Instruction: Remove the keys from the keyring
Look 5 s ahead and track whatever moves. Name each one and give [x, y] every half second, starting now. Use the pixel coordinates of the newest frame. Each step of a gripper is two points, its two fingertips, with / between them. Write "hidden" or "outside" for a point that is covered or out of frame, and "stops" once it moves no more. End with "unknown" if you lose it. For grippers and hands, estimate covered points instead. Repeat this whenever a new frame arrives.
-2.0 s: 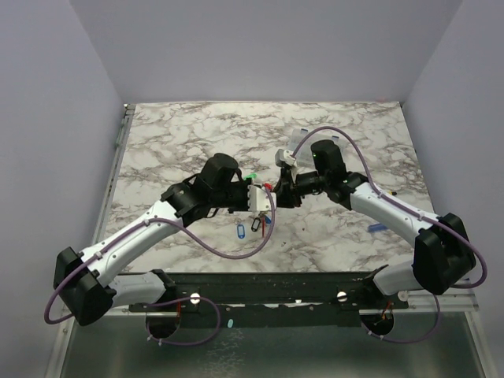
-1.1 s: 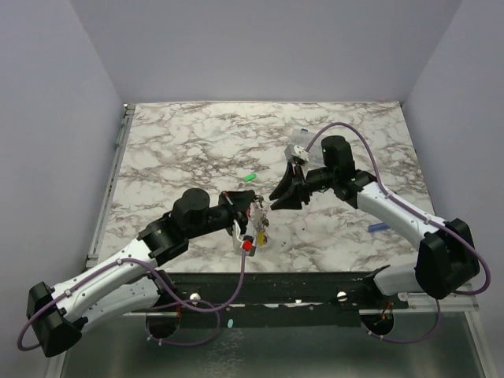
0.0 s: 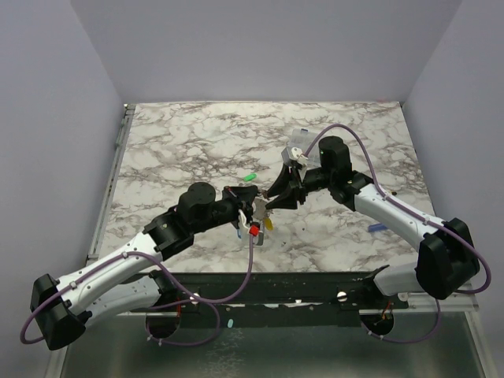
metal keyring with red handle and tagged keys: [262, 213] [266, 214] [267, 213] [264, 206] [268, 202] [268, 204] [268, 203] [269, 202] [270, 201] [265, 204] [258, 212]
robot's right gripper: [266, 207]/[263, 197] [265, 207]/[263, 198] [266, 206]/[263, 195] [271, 200]/[270, 191] [268, 193]/[268, 188] [268, 195]/[268, 190] [269, 195]/[268, 189] [267, 197]/[266, 189] [264, 194]/[264, 185] [264, 188]/[264, 188] [264, 189]/[264, 189]

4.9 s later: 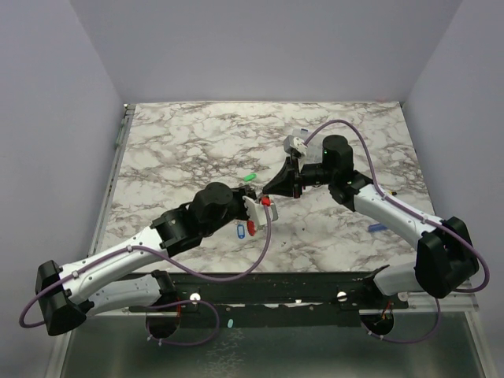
metal keyring with red handle and tagged keys: [256, 213] [264, 208] [260, 213] [261, 212] [264, 212] [266, 213] [266, 212] [266, 211] [264, 209] [262, 208] [261, 214]
robot's right gripper: [264, 189]/[264, 189] [264, 196]/[264, 190] [264, 195]/[264, 194] [264, 196]/[264, 195] [264, 194]/[264, 194] [264, 193]/[264, 193] [264, 192]/[264, 192] [265, 192]/[265, 192] [265, 189]/[265, 189] [267, 200]/[266, 190] [273, 204]/[270, 194]

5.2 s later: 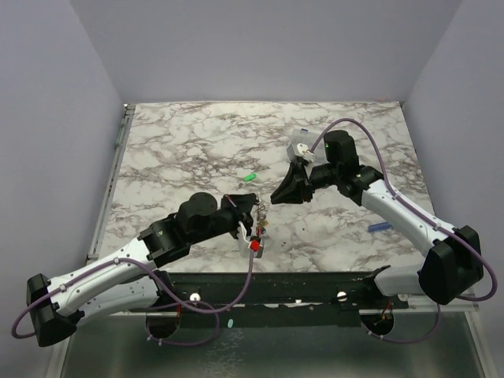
metal keyring with red handle and tagged keys: [261, 218] [263, 220] [268, 222] [267, 222] [266, 223] [266, 221] [265, 225] [264, 225] [265, 216] [260, 230] [253, 226]
robot's left gripper: [256, 198]/[256, 198] [262, 200]/[262, 200] [266, 197]/[266, 197] [267, 196]/[267, 197] [262, 191]/[262, 191] [262, 192]/[262, 193] [263, 194]/[263, 195] [264, 195]/[264, 196] [262, 196]/[262, 196] [248, 208]/[248, 209] [250, 208]/[250, 208]
robot's right gripper: [272, 201]/[271, 198] [270, 208]/[267, 197] [269, 215]/[265, 206] [270, 220]/[265, 207] [273, 226]/[268, 214] [273, 210]/[271, 203] [272, 210]/[269, 201] [271, 214]/[267, 206] [268, 207]/[268, 207] [268, 203]/[268, 203] [268, 211]/[265, 202]

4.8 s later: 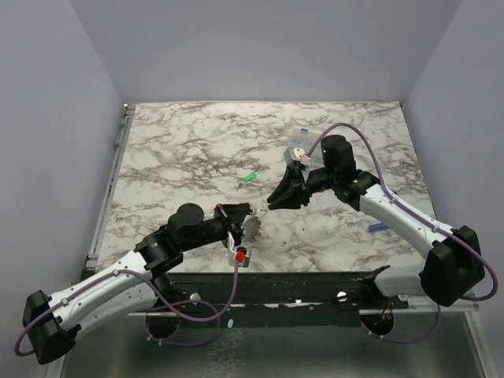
metal keyring with red handle and tagged keys: [253, 226] [254, 226] [261, 231] [258, 229] [257, 229] [257, 229] [261, 225] [263, 217] [273, 206] [288, 215] [299, 219]
robot's left gripper: [250, 207]/[250, 208] [253, 207]/[253, 208] [255, 207]/[255, 207] [254, 204]/[254, 205] [256, 205]/[256, 205] [254, 203]/[254, 204] [253, 205]/[253, 206] [256, 204]/[256, 205] [220, 184]/[220, 184] [195, 195]/[195, 195] [197, 209]/[197, 209]
robot's right gripper: [269, 207]/[267, 201] [263, 219]/[259, 209] [262, 220]/[258, 210] [261, 224]/[258, 215] [260, 221]/[258, 214] [259, 216]/[259, 216] [263, 206]/[263, 206] [265, 203]/[265, 203] [281, 193]/[281, 193] [291, 204]/[291, 204] [294, 201]/[294, 201]

